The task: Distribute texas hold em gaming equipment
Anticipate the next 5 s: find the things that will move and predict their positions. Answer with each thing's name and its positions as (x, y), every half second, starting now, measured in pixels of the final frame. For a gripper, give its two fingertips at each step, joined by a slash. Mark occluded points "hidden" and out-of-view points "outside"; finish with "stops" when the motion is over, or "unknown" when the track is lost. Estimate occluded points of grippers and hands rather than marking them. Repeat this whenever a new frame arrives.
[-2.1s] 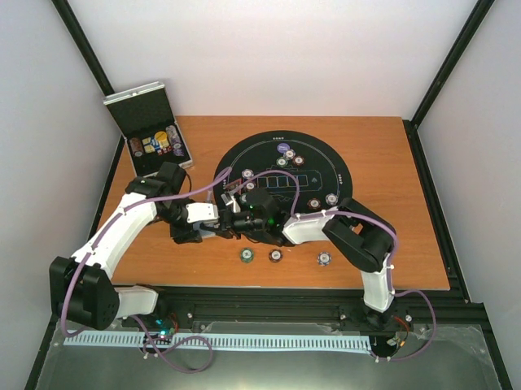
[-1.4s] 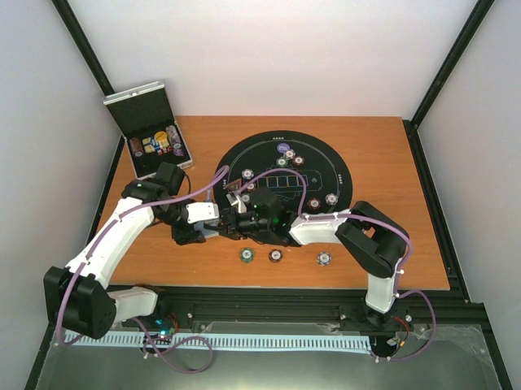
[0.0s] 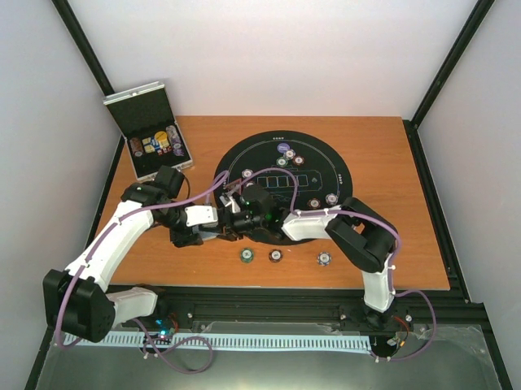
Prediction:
blue-backed playing card: (206, 232) (212, 231) (216, 228) (223, 216) (229, 205) (231, 183) (227, 172) stops
robot's right gripper: (200, 228)/(208, 234) (208, 226)/(212, 228) (214, 223)/(217, 225) (219, 223)/(220, 224) (227, 216)/(228, 216) (235, 172)/(235, 173) (231, 171)/(233, 172) (240, 171)/(254, 177) (224, 234)/(237, 238) (206, 233)/(216, 238) (194, 231)/(203, 238)

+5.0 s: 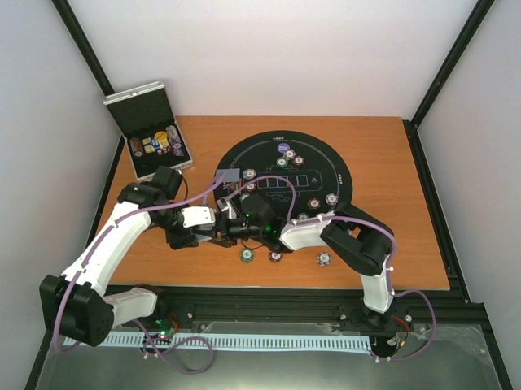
blue-backed playing card: (201, 234) (202, 235) (208, 234) (214, 232) (221, 224) (246, 190) (280, 145) stops
robot's right gripper: (192, 231)/(201, 238) (196, 231)/(203, 237) (205, 228)/(208, 231) (210, 227)/(213, 229) (214, 226)/(215, 226) (241, 200)/(241, 200) (280, 137)/(280, 138) (280, 143)/(284, 147) (288, 136)/(298, 143) (263, 189)/(276, 197) (226, 233)/(236, 239)

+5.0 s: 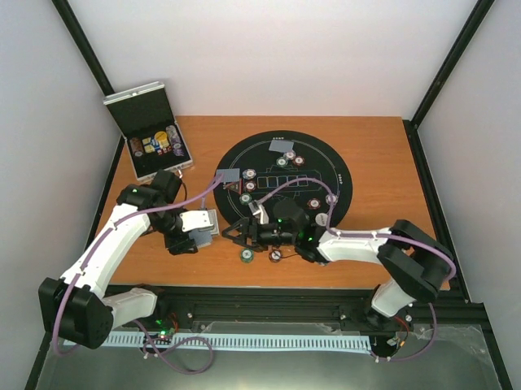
blue-backed playing card: (199, 236) (199, 237) (199, 237) (201, 238) (204, 239) (208, 239) (216, 235) (253, 222) (275, 224) (284, 225) (284, 226)
robot's right gripper: (222, 234)/(233, 240) (203, 234)/(211, 240) (192, 238)/(199, 244) (197, 238)/(203, 243) (203, 238)/(208, 241) (206, 239)/(210, 241) (213, 237)/(216, 238) (253, 219)/(254, 219) (286, 220)/(287, 221) (290, 220)/(300, 224) (264, 216)/(276, 222)

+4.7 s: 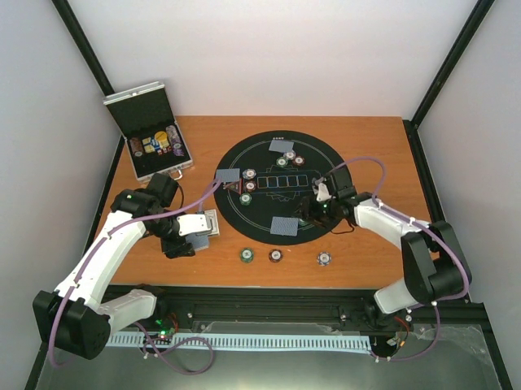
blue-backed playing card: (196, 241) (196, 241) (196, 241) (200, 240) (205, 239) (210, 237) (219, 207) (228, 176) (226, 175) stops
robot's right gripper: (291, 214)/(302, 218) (232, 227)/(244, 231) (198, 237)/(208, 242) (191, 239)/(200, 244) (201, 235)/(206, 238) (209, 233)/(209, 233) (233, 214)/(233, 214) (229, 174)/(230, 175) (224, 169)/(229, 172) (236, 171)/(244, 175) (226, 226)/(236, 229)

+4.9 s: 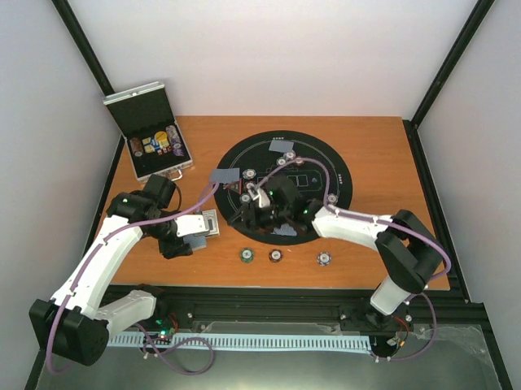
blue-backed playing card: (195, 241) (195, 241) (195, 241) (195, 241) (199, 240) (207, 238) (218, 224) (266, 163) (277, 150) stops
robot's right gripper: (228, 222)/(238, 226) (204, 238)/(213, 242) (191, 237)/(199, 241) (187, 240)/(195, 245) (199, 237)/(204, 240) (207, 234)/(210, 235) (220, 223)/(220, 224) (269, 161)/(269, 162) (278, 141)/(279, 142) (291, 141)/(299, 148) (273, 172)/(286, 180)

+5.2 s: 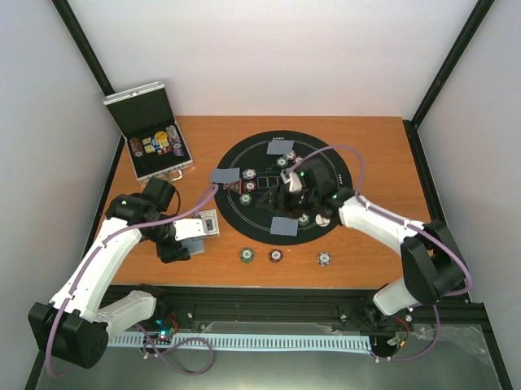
blue-backed playing card: (192, 245) (194, 243) (194, 243) (193, 243) (193, 244) (196, 243) (201, 240) (219, 234) (255, 226) (278, 231) (278, 232)
robot's right gripper: (257, 202)/(270, 208) (210, 248)/(222, 250) (199, 252)/(210, 255) (189, 250)/(199, 253) (183, 245)/(192, 251) (188, 239)/(194, 244) (199, 235)/(203, 237) (217, 228)/(217, 229) (263, 218)/(264, 218) (281, 226)/(284, 228) (287, 213)/(297, 217)

